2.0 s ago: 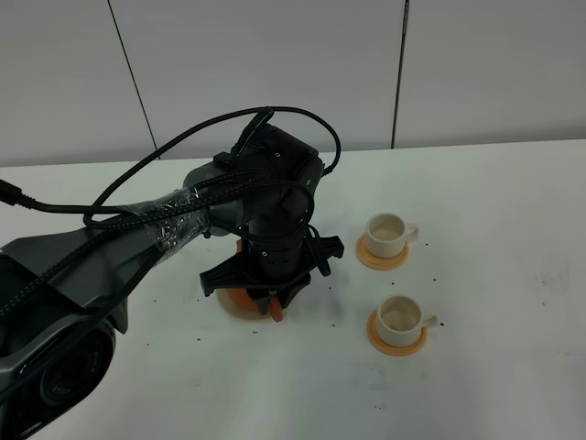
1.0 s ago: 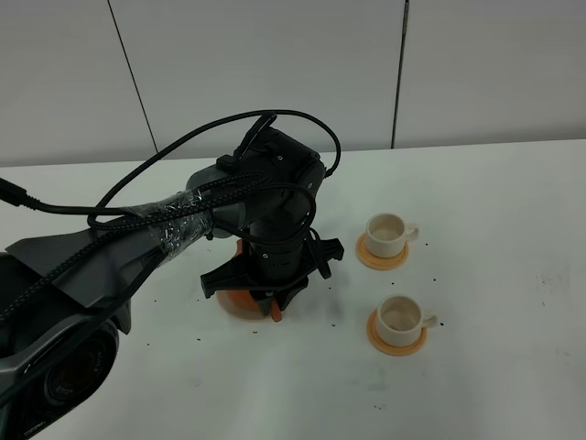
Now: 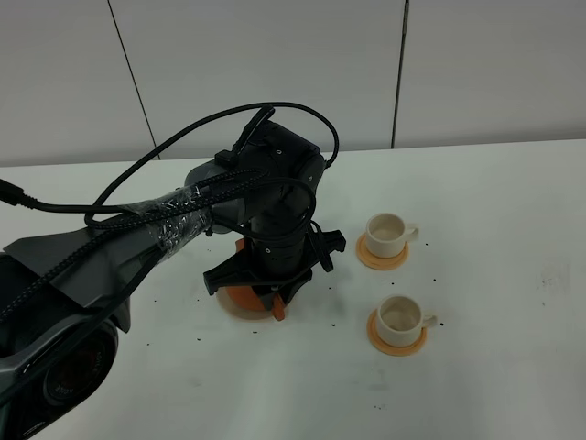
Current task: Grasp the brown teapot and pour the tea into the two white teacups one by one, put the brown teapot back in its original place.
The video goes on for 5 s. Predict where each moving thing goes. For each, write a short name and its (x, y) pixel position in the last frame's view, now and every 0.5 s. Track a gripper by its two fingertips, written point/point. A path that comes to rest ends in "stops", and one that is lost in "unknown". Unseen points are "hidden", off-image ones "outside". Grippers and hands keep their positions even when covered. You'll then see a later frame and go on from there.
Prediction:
brown teapot: (257, 278) (257, 278) (258, 276) (255, 273) (254, 272) (254, 271) (257, 270) (257, 268) (256, 259) (256, 245) (263, 243)
black robot gripper: (270, 310)/(285, 305) (270, 309)/(284, 305) (271, 307)/(282, 303) (268, 303)/(279, 299) (266, 300)/(277, 297) (266, 300)/(277, 296) (269, 300)/(280, 296) (268, 298)/(279, 294) (267, 290)/(278, 286) (266, 276)/(277, 273) (266, 275)/(278, 273)

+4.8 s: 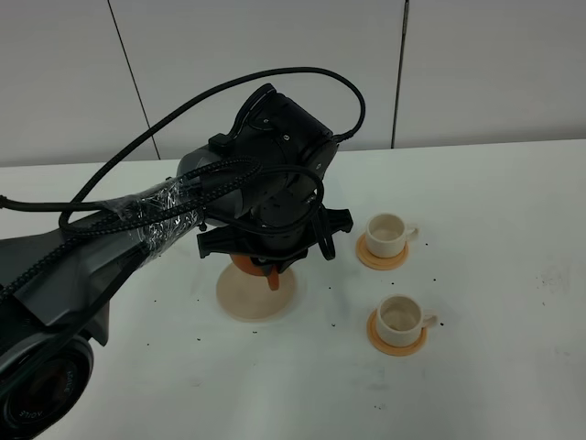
brown teapot: (261, 244) (268, 241) (279, 242) (294, 250) (302, 255) (304, 256) (305, 257) (310, 262) (313, 265) (318, 269) (321, 261)
black robot gripper: (267, 276)/(279, 273) (264, 272)/(277, 272) (263, 270)/(276, 272) (269, 274)/(281, 278) (272, 274)/(282, 280) (272, 274)/(282, 280) (272, 274)/(282, 281) (274, 274)/(281, 282) (277, 276)/(284, 284) (278, 277)/(285, 285) (277, 264)/(282, 273)

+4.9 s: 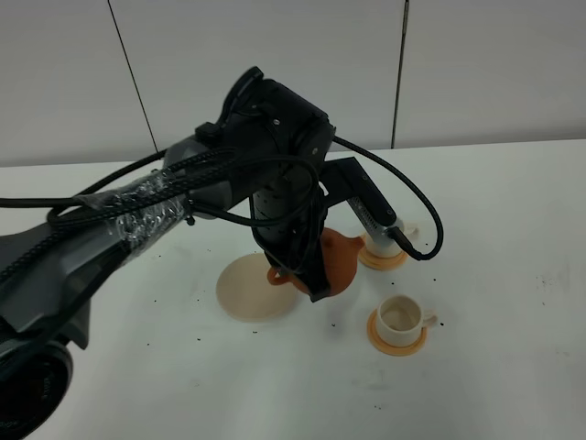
brown teapot: (322, 262) (315, 259) (308, 255) (308, 247) (308, 225) (304, 205) (311, 200) (324, 202) (327, 202) (318, 200) (323, 183)
black robot gripper: (277, 268)/(284, 276) (274, 253)/(278, 262) (271, 241)/(272, 250) (271, 234)/(271, 244) (270, 219)/(272, 228) (265, 205)/(268, 214) (272, 201)/(275, 210) (285, 204)/(288, 212) (288, 205)/(292, 213) (279, 203)/(284, 211) (285, 189)/(290, 196)

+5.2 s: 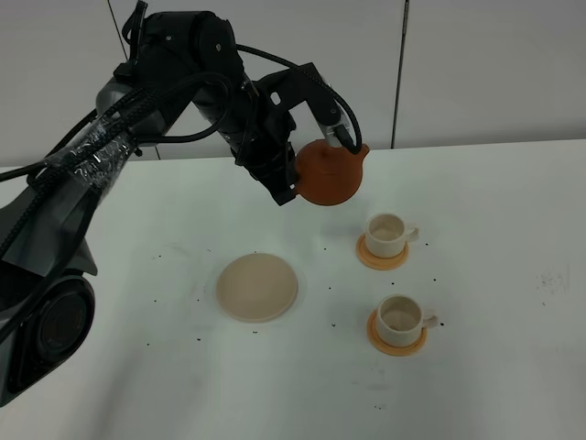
brown teapot: (328, 172) (330, 181) (330, 188) (327, 204) (324, 207) (321, 205) (326, 207) (330, 202) (331, 201) (330, 200) (322, 199)
black robot gripper: (290, 181)/(296, 188) (292, 186)/(298, 194) (292, 190)/(296, 198) (290, 202)/(293, 211) (287, 203)/(290, 211) (284, 200)/(286, 209) (289, 200)/(290, 208) (294, 192)/(295, 201) (295, 189)/(296, 198) (293, 189)/(294, 197) (288, 188)/(289, 196)

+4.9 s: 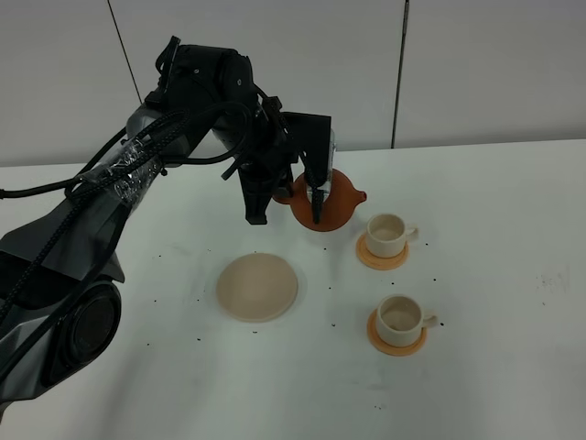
brown teapot: (322, 199) (323, 199) (328, 193) (332, 188) (332, 187) (330, 188) (326, 191) stops
black robot gripper: (287, 188)/(288, 196) (289, 188)/(290, 196) (293, 182)/(294, 191) (298, 177)/(299, 185) (299, 174)/(299, 182) (297, 172)/(297, 181) (296, 172)/(296, 181) (298, 173)/(298, 181) stops

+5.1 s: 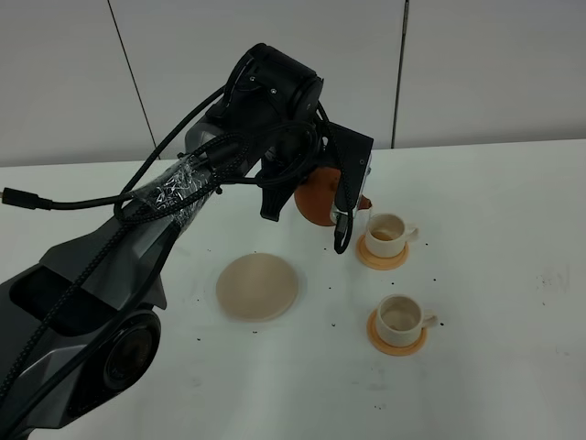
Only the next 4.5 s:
black robot gripper: (301, 170)/(301, 178) (305, 169)/(305, 177) (310, 168)/(310, 176) (309, 166)/(309, 174) (309, 164)/(309, 172) (311, 165)/(311, 173) (312, 169)/(312, 177) stops

